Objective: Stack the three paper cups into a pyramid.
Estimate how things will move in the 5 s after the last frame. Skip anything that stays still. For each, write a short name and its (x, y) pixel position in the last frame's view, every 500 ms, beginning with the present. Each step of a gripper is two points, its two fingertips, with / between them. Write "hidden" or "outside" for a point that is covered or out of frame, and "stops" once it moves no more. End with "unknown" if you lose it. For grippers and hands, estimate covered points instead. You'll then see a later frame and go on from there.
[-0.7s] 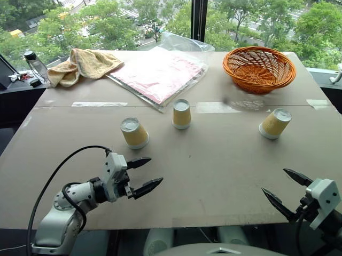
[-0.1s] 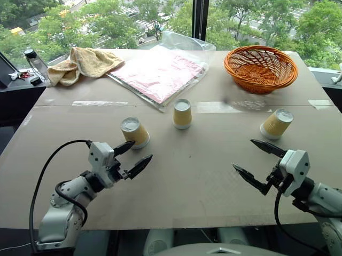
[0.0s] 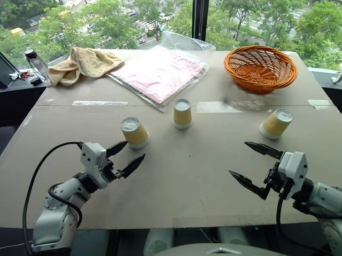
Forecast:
yellow paper cup: (135, 133) (138, 132) (149, 134) (173, 141) (182, 144) (181, 143) (178, 144) stops
yellow paper cup: (182, 114) (182, 114) (182, 114) (182, 114) (182, 114) (182, 113) (179, 113) (177, 113) (180, 110) (203, 114) (220, 141)
left gripper: (128, 141)/(146, 153) (132, 129)/(145, 138) (145, 123)/(154, 133) (170, 128)/(178, 143) (169, 125)/(178, 145) (150, 124)/(160, 141) (140, 132)/(148, 150) (129, 136)/(135, 155) (126, 136)/(133, 155) (130, 136)/(136, 156) (134, 138)/(139, 159)
right gripper: (244, 142)/(228, 170) (242, 151)/(227, 181) (245, 158)/(229, 188) (257, 165)/(237, 192) (260, 159)/(239, 184) (246, 131)/(226, 153) (215, 102)/(199, 119) (189, 97)/(176, 112) (183, 95)/(171, 109) (207, 100)/(195, 114) (224, 125)/(212, 142)

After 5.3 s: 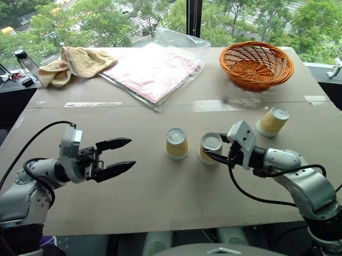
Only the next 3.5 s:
yellow paper cup: (211, 148) (203, 147) (204, 147) (204, 147) stops
yellow paper cup: (273, 122) (273, 122) (273, 122) (262, 121) (234, 118) (207, 116) (196, 127) (199, 128)
left gripper: (132, 140)/(136, 161) (133, 143)/(137, 164) (138, 141)/(142, 163) (138, 138)/(141, 161) (131, 135)/(133, 157) (123, 132)/(126, 154) (118, 134)/(119, 155) (129, 137)/(135, 154)
right gripper: (214, 133)/(202, 150) (221, 123)/(207, 139) (260, 98)/(238, 115) (277, 105)/(256, 116) (247, 102)/(229, 116) (217, 99)/(201, 117) (204, 109)/(190, 129) (237, 116)/(221, 141)

